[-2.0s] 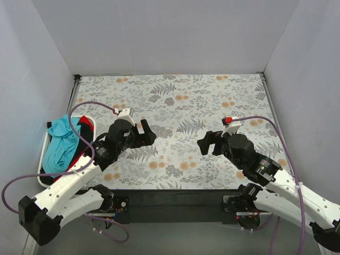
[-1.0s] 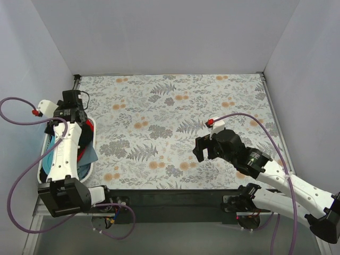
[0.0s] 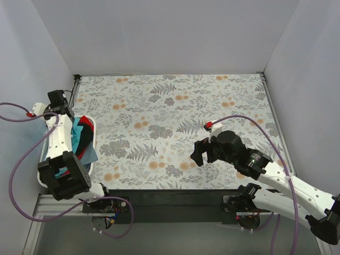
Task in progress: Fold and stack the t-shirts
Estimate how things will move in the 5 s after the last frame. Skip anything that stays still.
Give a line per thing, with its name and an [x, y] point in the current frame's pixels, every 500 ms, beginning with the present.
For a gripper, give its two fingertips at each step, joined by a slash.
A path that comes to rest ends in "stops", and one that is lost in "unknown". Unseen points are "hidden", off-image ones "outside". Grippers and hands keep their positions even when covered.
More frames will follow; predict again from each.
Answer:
turquoise t-shirt: [63, 145] [74, 113] [149, 114] [162, 122] [163, 122] [163, 122] [163, 122] [162, 122] [160, 123] stops
robot's left gripper: [67, 126]/[67, 126] [87, 73]/[87, 73] [187, 89]/[187, 89] [148, 106]/[155, 102] [114, 125]/[116, 122] [114, 130]/[117, 127] [115, 128]/[117, 124] [116, 125]/[116, 125] [109, 128]/[109, 128] [106, 132]/[106, 132] [107, 134]/[107, 134]
robot's right gripper: [190, 156]/[205, 147] [188, 144]/[204, 136] [193, 135]/[211, 129] [198, 136]/[217, 133] [197, 134]/[213, 133] [199, 135]/[215, 134] [198, 136]/[214, 135] [198, 136]/[214, 136] [196, 132]/[209, 132] [187, 135]/[200, 134] [189, 135]/[194, 134]

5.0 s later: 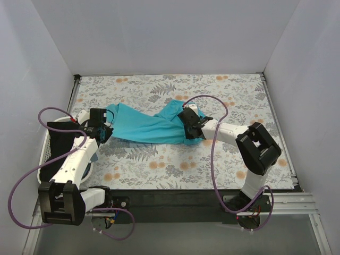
turquoise t-shirt: [158, 124] [159, 123] [173, 112] [174, 110] [169, 99] [186, 65] [186, 100] [184, 114] stops
robot's left gripper: [107, 134]/[107, 134] [104, 131]/[104, 131] [89, 81]/[89, 81] [84, 57]/[84, 57] [117, 40]/[117, 40] [111, 44]/[111, 44] [124, 128]/[124, 128] [121, 131]/[121, 131] [122, 134]/[122, 134] stops
robot's right gripper: [190, 135]/[193, 134] [209, 125]/[209, 125] [241, 88]/[241, 88] [253, 63]/[253, 63] [212, 41]/[212, 41] [230, 46]/[230, 46] [221, 140]/[223, 140] [223, 129]/[234, 134] [229, 130]/[239, 134] [229, 134]/[236, 137] [239, 148]/[239, 148]

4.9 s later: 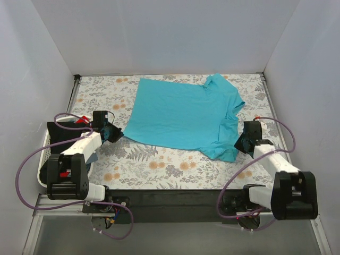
robot's left gripper: [122, 134]/[122, 134] [122, 135]/[122, 135] [122, 135]/[122, 135] [122, 135]/[122, 135] [122, 135]/[122, 135] [122, 135]/[122, 135] [122, 135]/[122, 135] [116, 141]/[116, 141] [113, 146]/[113, 146] [117, 129]/[117, 129] [119, 124]/[119, 124]
robot's right gripper: [238, 146]/[238, 146] [236, 151]/[240, 154] [226, 152]/[232, 154] [227, 151]/[234, 154] [227, 151]/[231, 153] [228, 153]/[232, 154] [227, 150]/[227, 150] [219, 160]/[219, 160] [226, 154]/[226, 154] [226, 136]/[226, 136] [224, 118]/[224, 118]

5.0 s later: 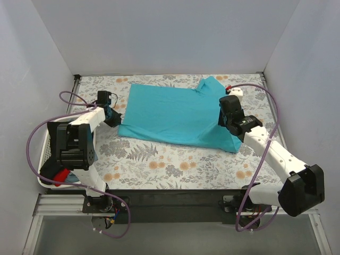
robot's left gripper: [119, 123]/[119, 123] [119, 120]/[119, 120] [120, 117]/[120, 117] [121, 113]/[121, 113] [123, 113]/[123, 113] [119, 120]/[124, 113] [116, 132]/[120, 127] [119, 135]/[123, 130] [120, 132]/[123, 128] [122, 128]/[122, 128] [117, 133]/[117, 133]
robot's right gripper: [224, 118]/[224, 118] [228, 110]/[228, 110] [233, 112]/[233, 112] [235, 110]/[235, 110] [234, 112]/[234, 112] [226, 110]/[239, 113] [233, 132]/[242, 136] [234, 142]/[242, 145] [234, 143]/[241, 147] [236, 143]/[236, 143] [243, 143]/[243, 143]

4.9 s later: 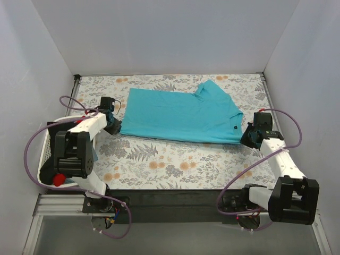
turquoise t-shirt: [182, 114] [180, 124] [180, 127] stops
robot's left gripper: [118, 132]/[118, 132] [112, 144]/[114, 141] [125, 120]/[131, 114] [133, 127]/[139, 123] [134, 130]/[141, 126] stops
robot's right gripper: [243, 142]/[243, 142] [237, 152]/[243, 157] [227, 134]/[237, 138] [203, 126]/[213, 125] [205, 134]/[215, 132] [214, 139]/[218, 138] [215, 146]/[222, 146] [212, 140]/[220, 140] [208, 135]/[216, 135] [209, 137]/[216, 138] [210, 139]/[211, 139]

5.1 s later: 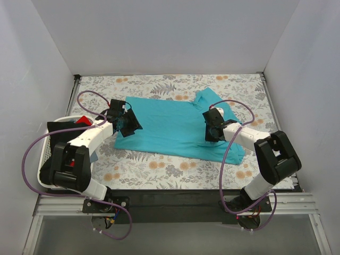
robot's right gripper: [210, 139]/[210, 139] [206, 127]/[206, 127] [199, 125]/[206, 125] [226, 129]/[232, 131] [225, 130]/[232, 133] [226, 133]/[227, 134] [225, 124]/[230, 126] [215, 123]/[220, 124] [202, 129]/[207, 129] [200, 131]/[204, 130] [201, 130]/[201, 130]

